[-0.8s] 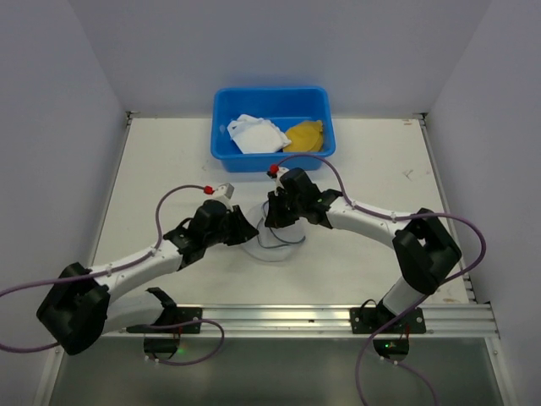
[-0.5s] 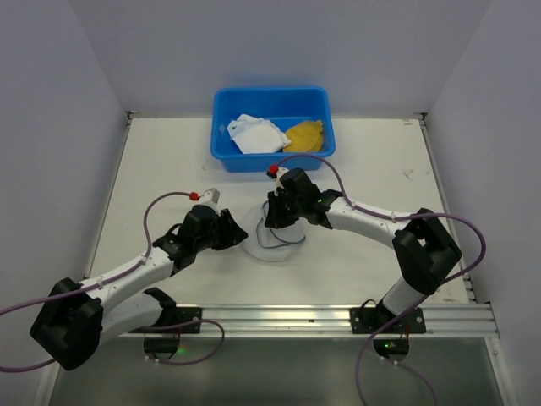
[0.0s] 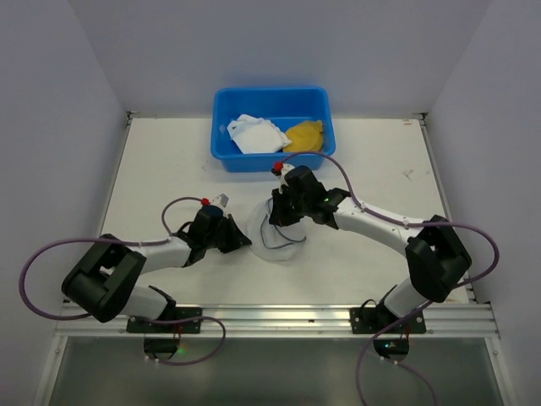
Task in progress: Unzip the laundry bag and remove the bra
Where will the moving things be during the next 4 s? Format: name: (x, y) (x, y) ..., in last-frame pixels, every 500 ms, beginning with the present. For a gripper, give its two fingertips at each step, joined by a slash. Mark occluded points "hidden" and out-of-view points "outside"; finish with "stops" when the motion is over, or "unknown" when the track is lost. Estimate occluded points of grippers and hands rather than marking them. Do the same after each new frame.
robot's left gripper: (250, 242)/(250, 242) (256, 234)/(256, 234) (252, 239)/(252, 239) (227, 236)/(245, 229) (207, 222)/(229, 215) (196, 212)/(220, 203) (154, 183)/(183, 173) (95, 171)/(135, 161) (87, 182)/(127, 172)
robot's right gripper: (271, 222)/(271, 222) (269, 219)/(270, 219) (258, 240)/(259, 240) (249, 240)/(255, 239) (242, 229)/(262, 225) (282, 181)/(309, 181) (404, 162)/(436, 176) (440, 193)/(479, 202) (439, 201)/(478, 206)

